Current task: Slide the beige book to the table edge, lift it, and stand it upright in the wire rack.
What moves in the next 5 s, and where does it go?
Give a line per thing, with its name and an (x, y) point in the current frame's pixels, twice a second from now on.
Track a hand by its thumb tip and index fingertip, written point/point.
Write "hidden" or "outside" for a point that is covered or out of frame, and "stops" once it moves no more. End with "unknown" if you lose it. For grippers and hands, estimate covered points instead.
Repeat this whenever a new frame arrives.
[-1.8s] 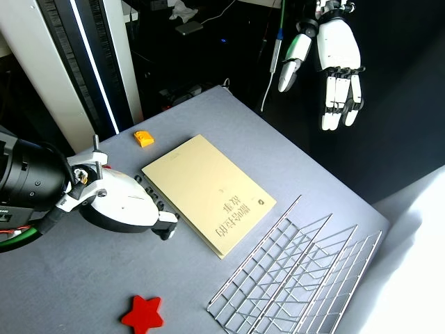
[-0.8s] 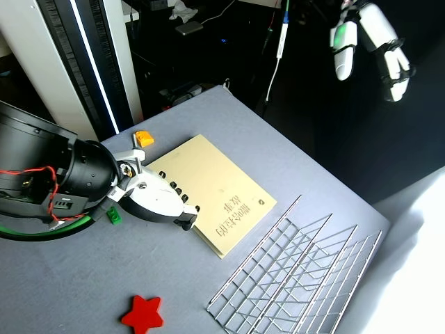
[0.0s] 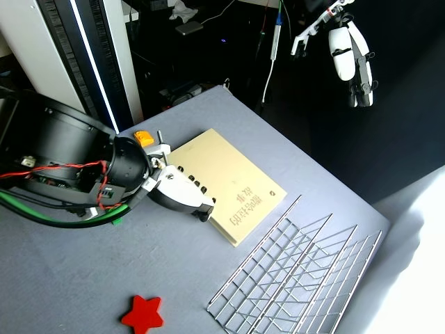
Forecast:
beige book: (222, 187) (231, 179) (239, 172) (244, 167) (251, 160) (258, 153) (262, 148) (267, 143) (271, 140) (273, 139) (274, 138)
left robot hand: (168, 172)/(188, 187) (181, 163)/(200, 178) (192, 155)/(210, 170) (199, 149)/(216, 164) (208, 140)/(224, 154) (217, 132)/(232, 146) (223, 126)/(238, 140) (229, 120)/(243, 135) (234, 116)/(248, 131) (237, 117)/(250, 132) (240, 118)/(254, 132)
right robot hand: (346, 79)/(353, 105) (353, 79)/(351, 107) (353, 82)/(345, 108) (343, 88)/(332, 108) (334, 88)/(332, 107) (327, 89)/(332, 106) (324, 90)/(331, 106) (321, 90)/(331, 106) (320, 91)/(331, 107) (320, 92)/(332, 108) (314, 97)/(327, 111)

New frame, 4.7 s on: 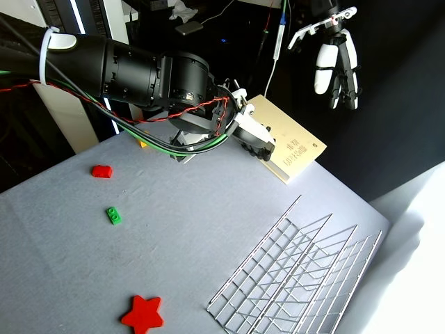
left robot hand: (237, 119)/(251, 133) (242, 118)/(255, 131) (243, 114)/(257, 129) (231, 131)/(247, 147) (213, 154)/(231, 173) (197, 168)/(220, 196) (174, 167)/(208, 205) (156, 176)/(189, 223) (137, 184)/(171, 241) (133, 208)/(168, 275) (136, 215)/(172, 289)
right robot hand: (320, 93)/(332, 108) (311, 99)/(324, 113) (309, 105)/(323, 118) (306, 107)/(320, 121) (302, 115)/(316, 127) (300, 119)/(314, 131) (301, 120)/(312, 131) (296, 123)/(310, 135) (290, 127)/(308, 138) (288, 128)/(307, 139) (284, 128)/(302, 139)

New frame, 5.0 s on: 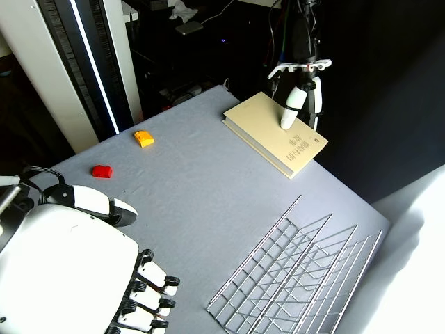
beige book: (275, 135) (275, 136) (276, 137) (276, 137) (276, 137) (272, 135) (282, 134) (313, 130) (348, 111) (379, 85) (377, 68)
left robot hand: (136, 215)/(172, 289) (131, 215)/(169, 287) (130, 216)/(168, 287) (131, 215)/(169, 287) (128, 221)/(166, 297) (127, 223)/(164, 301) (121, 230)/(158, 309) (118, 235)/(155, 314) (117, 236)/(153, 315) (114, 237)/(151, 318) (113, 237)/(149, 320)
right robot hand: (284, 128)/(302, 139) (286, 131)/(302, 141) (290, 132)/(304, 141) (294, 133)/(305, 142) (292, 132)/(303, 141) (288, 130)/(300, 139) (297, 128)/(311, 137) (319, 117)/(338, 124) (345, 93)/(366, 104) (371, 65)/(391, 83) (362, 50)/(394, 77)

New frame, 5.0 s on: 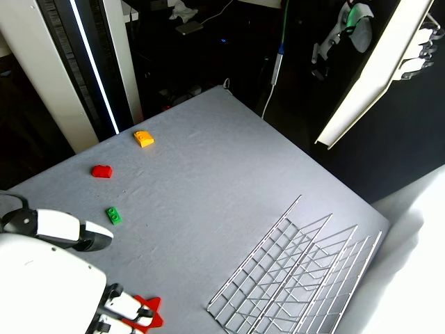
beige book: (377, 68) (362, 68) (358, 72) (352, 82) (342, 100) (331, 120) (320, 139) (309, 157) (298, 171) (297, 184) (290, 196)
left robot hand: (113, 237)/(149, 320) (113, 237)/(148, 321) (113, 237)/(147, 323) (112, 239)/(145, 326) (110, 239)/(142, 325) (109, 239)/(141, 324) (109, 241)/(141, 325) (108, 242)/(141, 327) (107, 243)/(142, 327) (108, 245)/(143, 328) (109, 246)/(144, 331)
right robot hand: (362, 50)/(394, 77) (350, 54)/(380, 74) (345, 62)/(382, 83) (336, 80)/(376, 101) (322, 105)/(361, 126) (311, 126)/(348, 147) (304, 143)/(340, 164) (296, 160)/(332, 181) (286, 173)/(319, 194) (284, 184)/(314, 205) (280, 191)/(308, 212)

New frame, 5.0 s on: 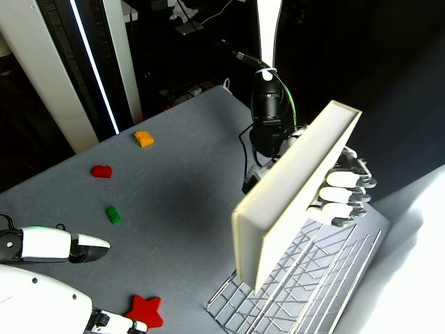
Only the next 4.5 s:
beige book: (290, 196) (279, 202) (286, 202) (284, 201) (291, 204) (297, 219) (299, 223) stops
right robot hand: (280, 191)/(308, 212) (270, 196)/(298, 216) (275, 191)/(301, 213) (274, 189)/(300, 212) (282, 172)/(309, 215) (298, 148)/(336, 227) (327, 116)/(370, 201) (359, 81)/(406, 166) (378, 26)/(438, 106) (314, 70)/(375, 119)

